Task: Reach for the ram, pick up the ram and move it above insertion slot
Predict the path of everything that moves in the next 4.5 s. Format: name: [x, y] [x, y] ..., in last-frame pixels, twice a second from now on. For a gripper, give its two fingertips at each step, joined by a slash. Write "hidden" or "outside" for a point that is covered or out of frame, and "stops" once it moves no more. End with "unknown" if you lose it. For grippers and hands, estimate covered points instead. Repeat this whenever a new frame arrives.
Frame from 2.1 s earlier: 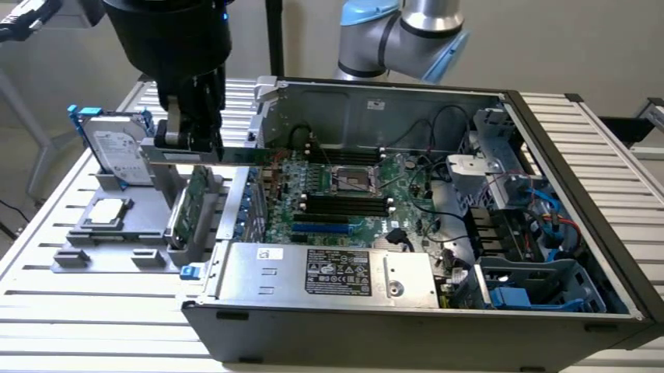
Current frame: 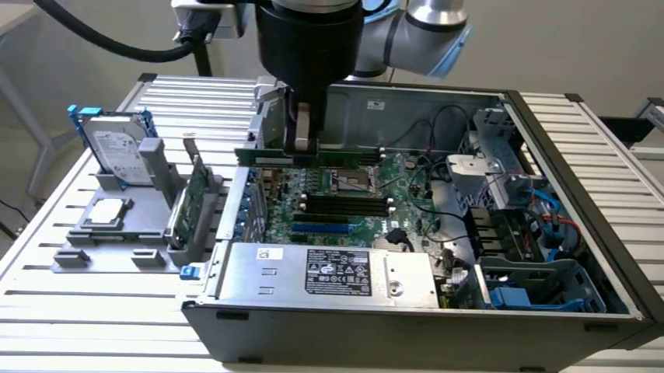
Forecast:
green RAM stick: [298, 159] [315, 154] [328, 148] [337, 139] [340, 135] [343, 131] [346, 127] [349, 123] stops
gripper: [303, 159]/[303, 162] [323, 159]/[323, 161] [337, 153]/[337, 156] [345, 145]/[345, 147] [350, 137]/[350, 139] [353, 130]/[353, 132] [355, 125]/[355, 127] stops

